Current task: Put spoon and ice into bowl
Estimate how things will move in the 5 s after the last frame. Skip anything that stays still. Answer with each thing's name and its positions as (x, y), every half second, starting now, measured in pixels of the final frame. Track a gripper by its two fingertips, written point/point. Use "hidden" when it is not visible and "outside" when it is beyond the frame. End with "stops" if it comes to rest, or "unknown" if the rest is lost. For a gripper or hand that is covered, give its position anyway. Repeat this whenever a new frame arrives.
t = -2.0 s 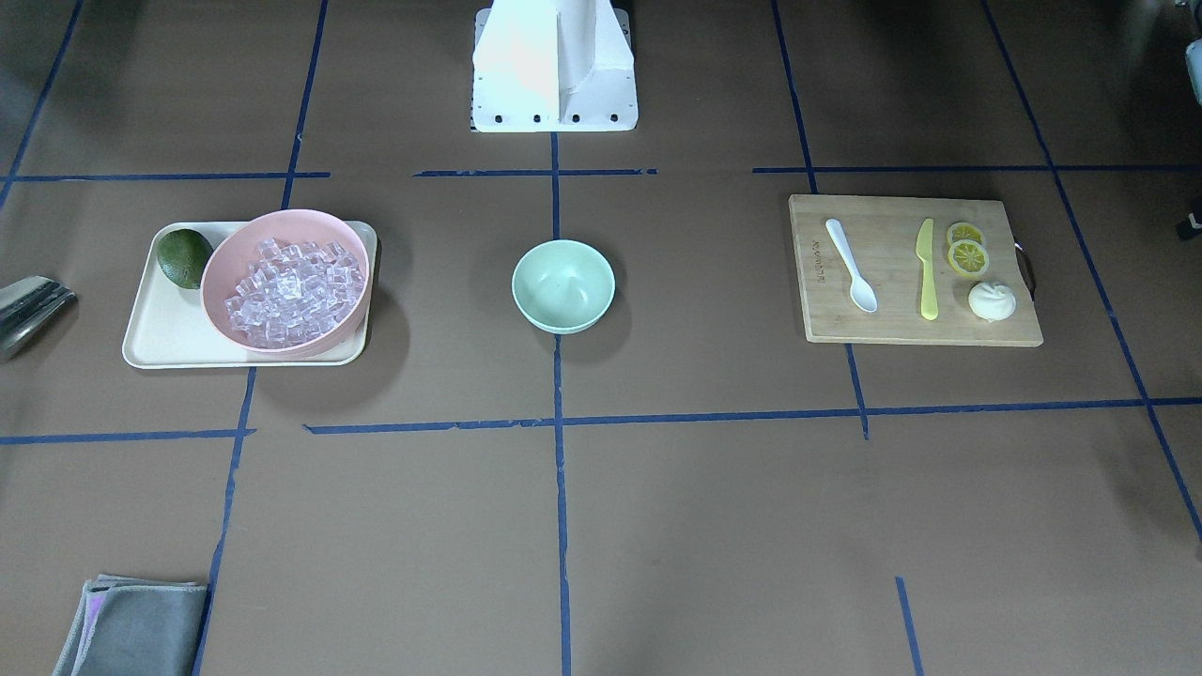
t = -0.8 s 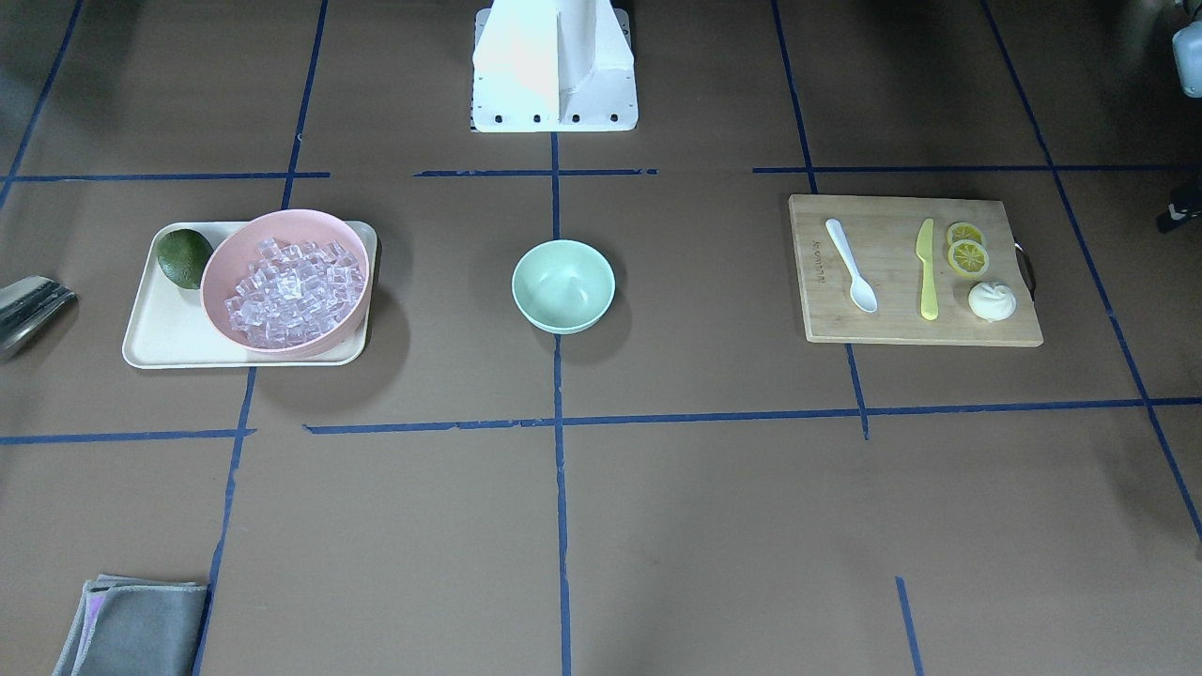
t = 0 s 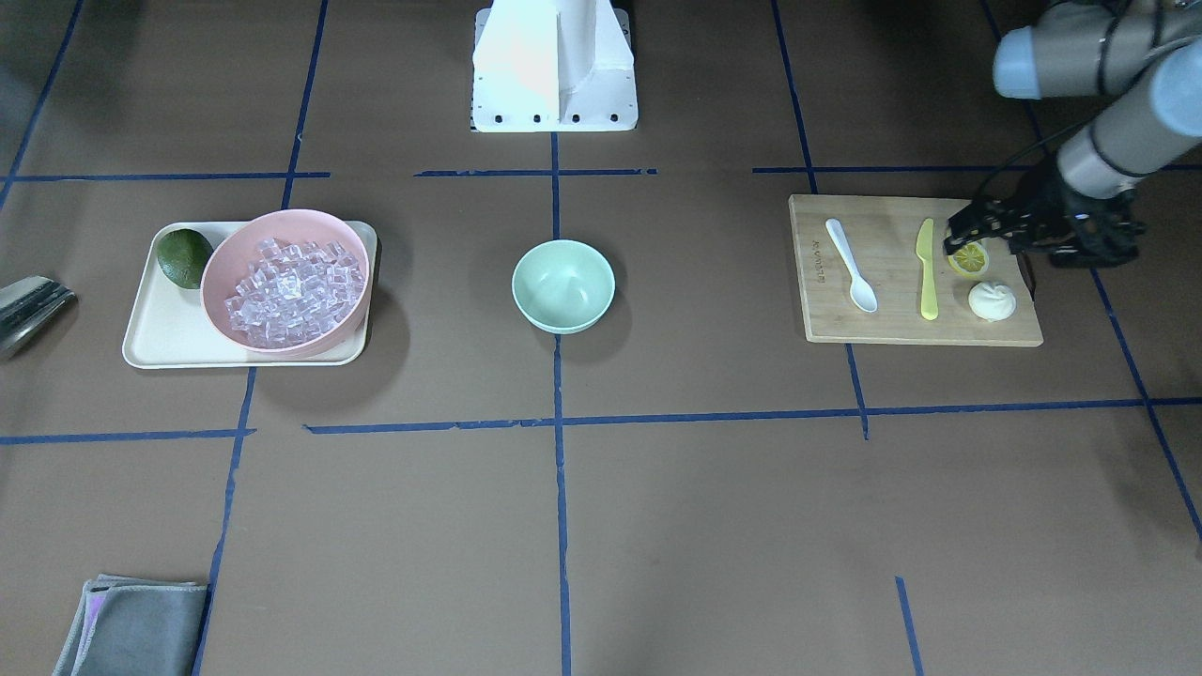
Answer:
white plastic spoon: (853, 269) (853, 269) (849, 268) (846, 267) (842, 267) (753, 260) (643, 252) (563, 250) (558, 264) stops
robot's left gripper: (992, 253)/(932, 256) (893, 262)/(835, 268) (882, 265)/(828, 273) (862, 270)/(837, 274) (848, 270)/(839, 271) (759, 266)/(751, 266) (615, 237)/(606, 236) (568, 250)/(558, 250) (585, 251)/(542, 251) (633, 242)/(575, 240) (748, 235)/(690, 227)
robot's right gripper: outside outside outside outside outside outside outside outside outside outside (141, 258)/(69, 268)

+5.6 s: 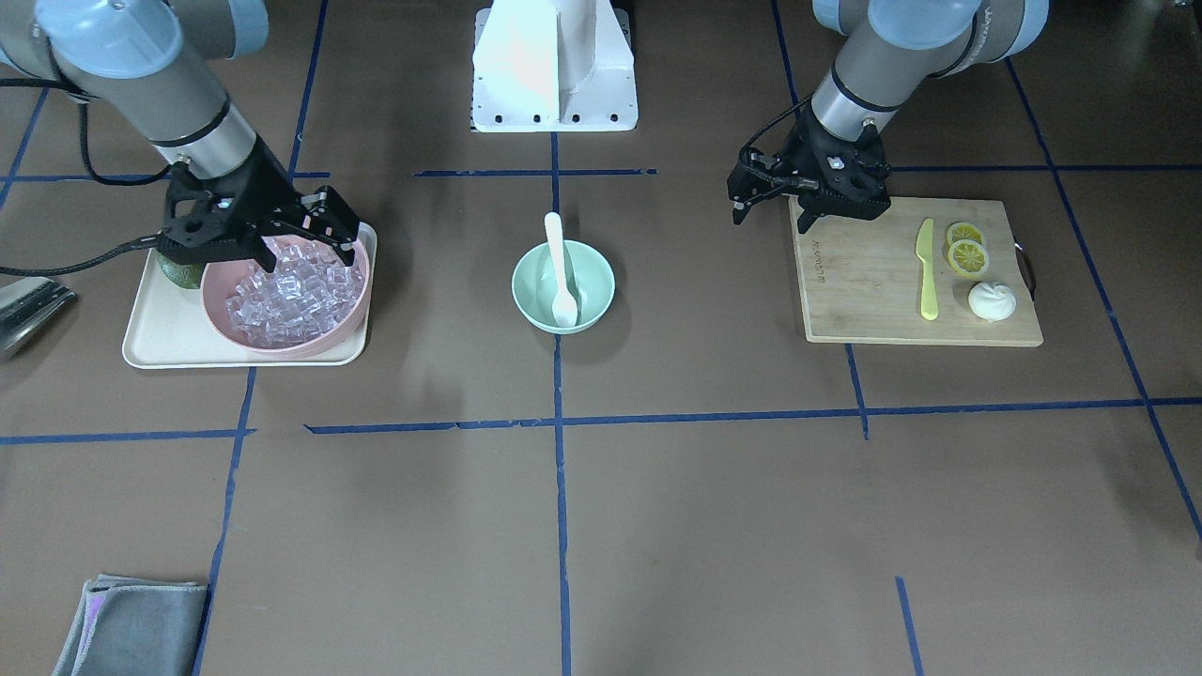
clear ice cube: (300, 287) (300, 287) (300, 287) (300, 287) (300, 287) (300, 287) (382, 266) (498, 237) (527, 267) (555, 297) (569, 312)
robot's right gripper: (350, 258)/(279, 265) (339, 270)/(269, 271) (342, 278)/(274, 279) (332, 282)/(286, 282) (328, 284)/(287, 284) (315, 287)/(296, 287) (390, 261)/(371, 262) (525, 236)/(507, 236) (562, 264)/(545, 264) (583, 275)/(545, 275) (468, 253)/(403, 253)

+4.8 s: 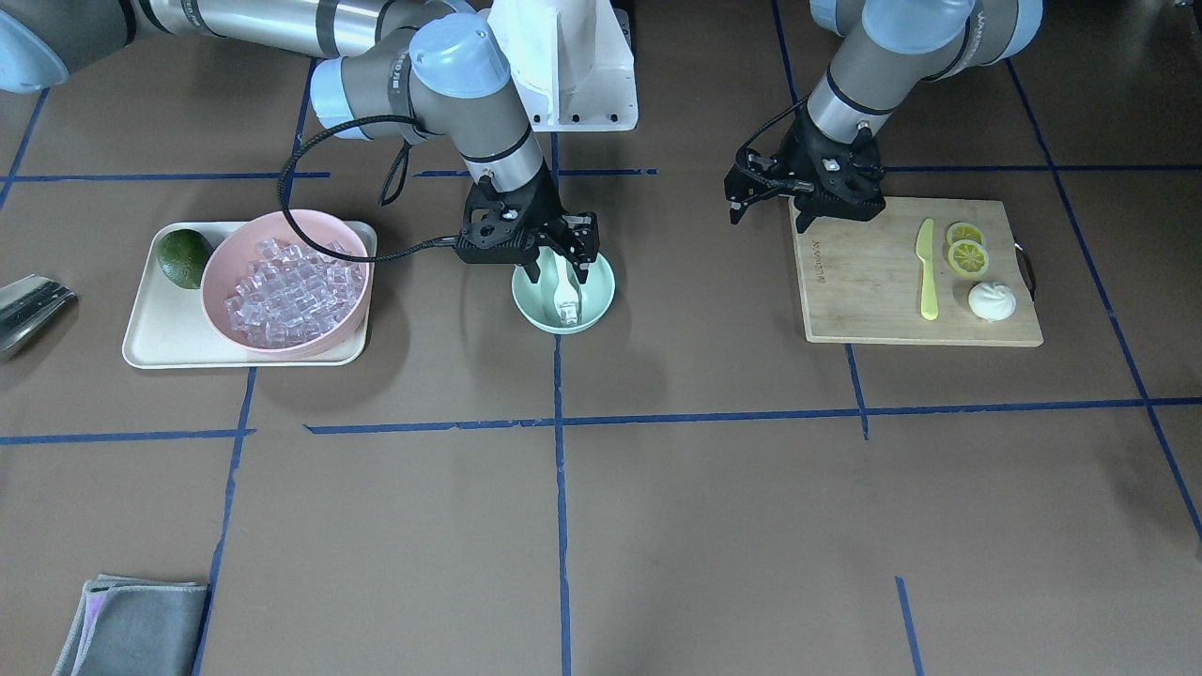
robot's left gripper: (795, 230)/(734, 221) (849, 242)/(789, 230) (994, 255)/(928, 240) (1184, 265)/(1110, 246) outside/(1190, 228) outside outside outside outside/(1194, 172) stops
robot's right gripper: (568, 261)/(508, 262) (326, 254)/(259, 257) (67, 259)/outside outside outside outside outside outside outside outside outside

